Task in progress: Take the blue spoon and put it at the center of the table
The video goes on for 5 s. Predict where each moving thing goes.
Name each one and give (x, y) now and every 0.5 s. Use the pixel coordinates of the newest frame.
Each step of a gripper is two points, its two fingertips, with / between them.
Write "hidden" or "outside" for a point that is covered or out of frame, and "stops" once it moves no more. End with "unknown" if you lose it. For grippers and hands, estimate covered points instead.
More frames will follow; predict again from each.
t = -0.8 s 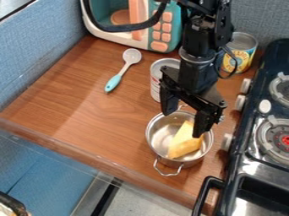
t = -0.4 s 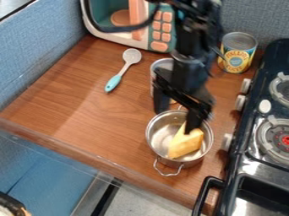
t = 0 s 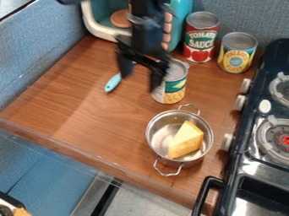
blue-handled spoon: (123, 70) (123, 70) (123, 70) (123, 71) (122, 73) (141, 75) (159, 77) (178, 80) (143, 78) (96, 75) (107, 75)
corn can: (169, 81) (169, 81) (169, 81) (169, 81) (169, 81) (167, 80) (165, 80) (163, 79) (127, 74) (83, 68) (71, 67)
black robot gripper: (126, 77)/(153, 91) (107, 75)/(133, 86) (98, 79)/(119, 87) (100, 87)/(115, 92) (102, 92)/(112, 94) (119, 94)/(130, 98) (137, 97)/(148, 101) (155, 100)/(167, 104) (120, 98)/(131, 102) (72, 94)/(82, 98) (83, 94)/(93, 98)

